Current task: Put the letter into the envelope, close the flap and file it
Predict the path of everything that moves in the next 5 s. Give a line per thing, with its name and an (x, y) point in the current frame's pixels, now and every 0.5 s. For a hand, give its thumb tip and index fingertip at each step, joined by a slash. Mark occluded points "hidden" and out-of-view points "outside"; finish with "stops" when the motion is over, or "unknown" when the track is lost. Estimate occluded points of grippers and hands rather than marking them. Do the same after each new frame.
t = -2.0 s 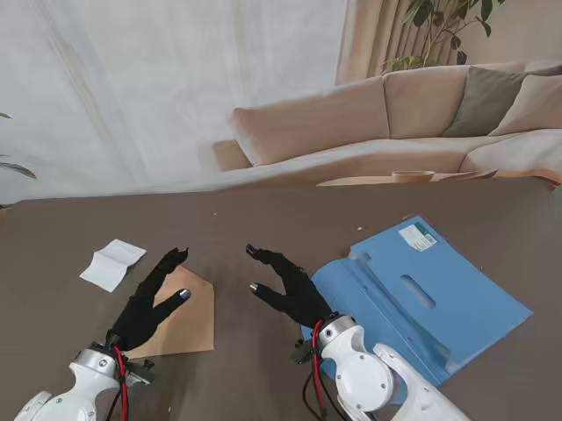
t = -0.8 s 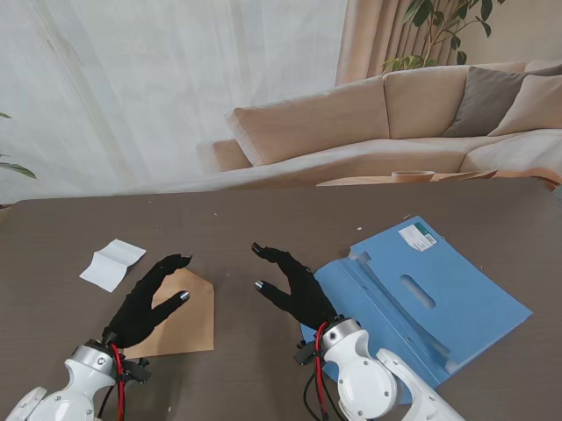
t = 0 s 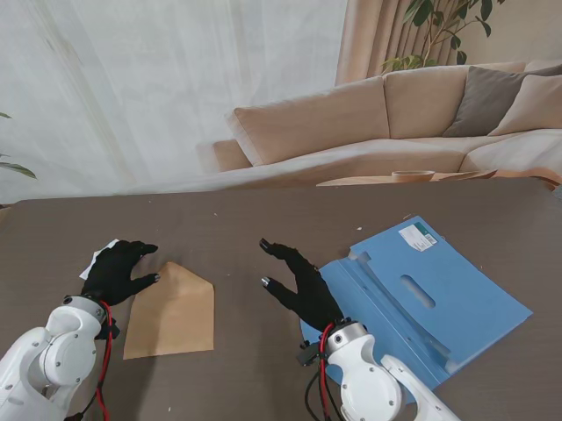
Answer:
brown paper envelope: (171, 314) (171, 314) (172, 315) (174, 317) (175, 317) (184, 305) (202, 296) (216, 293) (219, 292) (220, 295) (225, 290)
left black robot hand: (159, 277)/(157, 248) (160, 286)/(162, 264) (159, 289)/(161, 270) (159, 286)/(160, 274) (160, 282)/(161, 268) (165, 276)/(165, 262) (180, 269)/(181, 255) (195, 266)/(195, 252) (198, 267)/(200, 252) (202, 271)/(203, 257) (204, 273)/(204, 255)
right black robot hand: (262, 280)/(261, 241) (262, 280)/(261, 241) (263, 279)/(262, 241) (265, 279)/(263, 241) (265, 279)/(261, 244) (266, 282)/(259, 249) (250, 281)/(243, 248) (238, 290)/(234, 256) (239, 285)/(240, 265) (240, 279)/(238, 263) (241, 275)/(241, 254)

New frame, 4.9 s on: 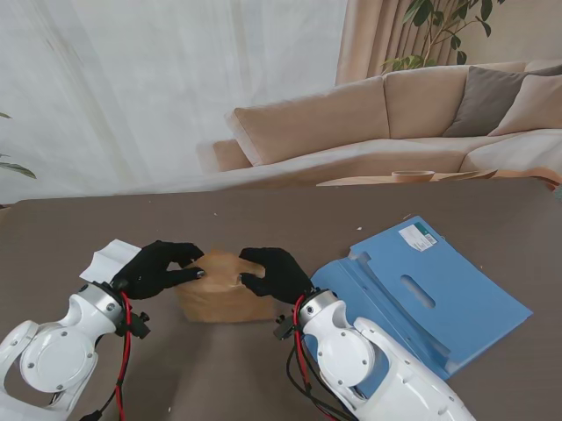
brown paper envelope: (224, 289) (231, 296) (239, 290) stops
left black robot hand: (205, 273)/(204, 255) (203, 273)/(206, 254) (168, 256)/(173, 234) (127, 248)/(133, 225) (97, 257)/(116, 237) (95, 263)/(113, 244) (101, 263)/(107, 252) (104, 259)/(113, 250) (99, 265)/(120, 248) stops
right black robot hand: (240, 277)/(239, 256) (248, 267)/(249, 246) (259, 264)/(260, 244) stops

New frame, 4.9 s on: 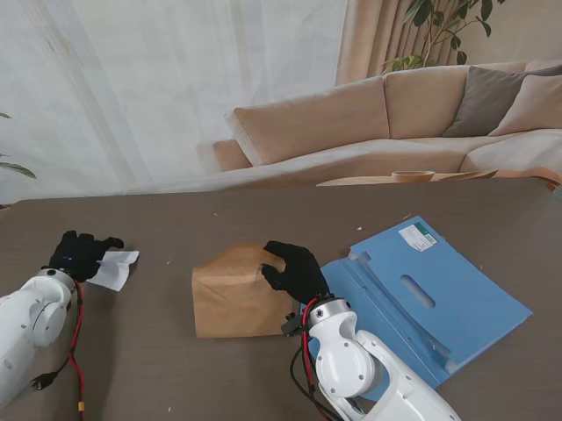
white folded letter: (112, 268) (115, 261) (118, 260) (126, 256) (138, 254) (159, 260) (188, 268) (225, 280) (234, 271) (237, 267) (231, 264)
brown paper envelope: (241, 293) (241, 292) (241, 292) (244, 290) (248, 287) (253, 281) (253, 276) (247, 274) (243, 270) (240, 268) (237, 268)
left black robot hand: (100, 264)/(123, 246) (102, 257)/(114, 246) (107, 252)/(112, 246) (118, 250)/(123, 244) (130, 249)/(134, 242) (149, 254)/(152, 245) (177, 261)/(180, 252) (215, 275)/(220, 268) (223, 267)/(227, 261) (227, 263)/(230, 257) (221, 259)/(223, 253)
right black robot hand: (262, 267)/(263, 248) (262, 266)/(263, 247) (262, 266)/(263, 247) (265, 264)/(267, 245) (268, 261)/(271, 243) (272, 257)/(274, 238) (269, 250)/(271, 231) (262, 246)/(263, 228) (259, 244)/(261, 225) stops

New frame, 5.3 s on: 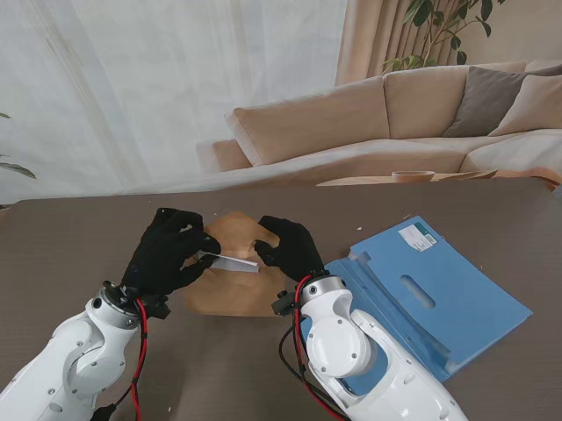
left black robot hand: (218, 257)/(219, 251) (207, 252)/(208, 246) (211, 259)/(212, 252) (210, 258)/(210, 251) (210, 258)/(209, 250) (217, 267)/(215, 257) (215, 268)/(218, 248) (210, 257)/(210, 249) (212, 256)/(211, 248) (216, 262)/(220, 254) (213, 257)/(217, 248)

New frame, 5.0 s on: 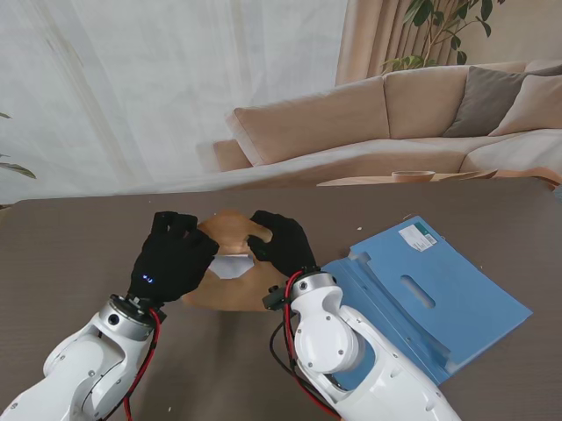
white folded letter: (229, 268) (231, 268) (232, 268) (233, 271) (234, 276) (235, 278) (243, 276) (245, 277) (243, 276) (242, 273) (239, 268)
left black robot hand: (213, 257)/(217, 248) (220, 260)/(225, 252) (226, 264)/(233, 255) (227, 268)/(235, 259) (227, 271)/(237, 262) (223, 273)/(232, 259) (201, 260)/(209, 226) (200, 263)/(200, 220) (206, 265)/(201, 240) (208, 256)/(202, 237) (207, 244)/(201, 227)
right black robot hand: (247, 237)/(249, 219) (246, 237)/(249, 219) (246, 237)/(249, 219) (246, 237)/(249, 219) (247, 237)/(251, 218) (249, 236)/(253, 216) (258, 234)/(261, 216) (260, 235)/(262, 216) (257, 236)/(261, 217) (252, 240)/(256, 221) (248, 239)/(246, 224)

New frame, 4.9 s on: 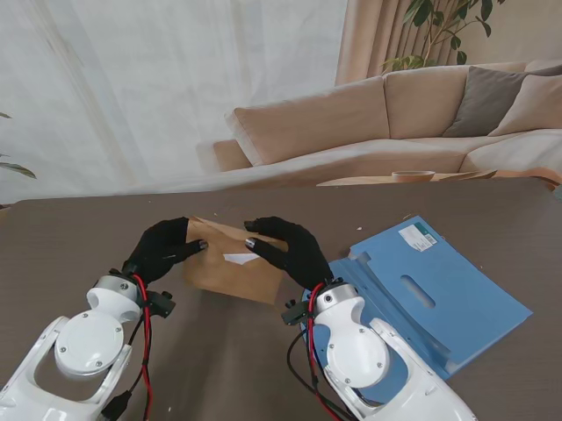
brown paper envelope: (235, 261) (234, 261) (234, 261) (237, 257) (241, 257) (234, 267) (230, 266) (228, 263) (224, 263) (226, 265) (228, 266)
left black robot hand: (206, 244)/(200, 227) (208, 245)/(202, 227) (205, 245)/(200, 227) (207, 249)/(202, 228) (206, 261)/(204, 232) (218, 256)/(220, 239) (216, 253)/(215, 238) (211, 250)/(210, 235) (208, 249)/(206, 235) (210, 251)/(209, 237) (211, 253)/(210, 238)
right black robot hand: (246, 242)/(245, 225) (257, 224)/(249, 224) (256, 246)/(251, 225) (259, 244)/(258, 226) (263, 242)/(261, 227) (252, 251)/(248, 237) (244, 254)/(242, 238) (253, 247)/(256, 214) (314, 250)/(319, 219) (381, 283)/(381, 262) (401, 298)/(402, 277)

